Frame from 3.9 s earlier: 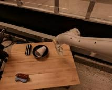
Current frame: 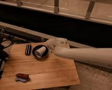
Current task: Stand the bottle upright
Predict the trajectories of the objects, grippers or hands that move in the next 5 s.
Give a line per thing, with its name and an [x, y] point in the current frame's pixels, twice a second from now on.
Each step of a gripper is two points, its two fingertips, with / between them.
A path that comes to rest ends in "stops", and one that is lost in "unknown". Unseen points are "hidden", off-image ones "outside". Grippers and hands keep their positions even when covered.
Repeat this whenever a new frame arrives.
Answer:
robot's right gripper: [47, 42]/[47, 41] [48, 42]/[49, 41] [53, 43]/[54, 43] [51, 44]/[56, 42] [50, 44]/[54, 42] [50, 43]/[52, 42] [50, 43]/[52, 42] [50, 43]/[52, 43] [50, 43]/[52, 43] [51, 43]/[54, 42] [50, 45]/[58, 41]

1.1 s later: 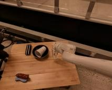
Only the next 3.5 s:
robot's right gripper: [53, 44]/[54, 43] [50, 44]/[56, 42] [51, 44]/[54, 42] [51, 43]/[52, 43] [50, 43]/[51, 42] [50, 43]/[52, 43] [50, 43]/[52, 43] [51, 43]/[55, 42]

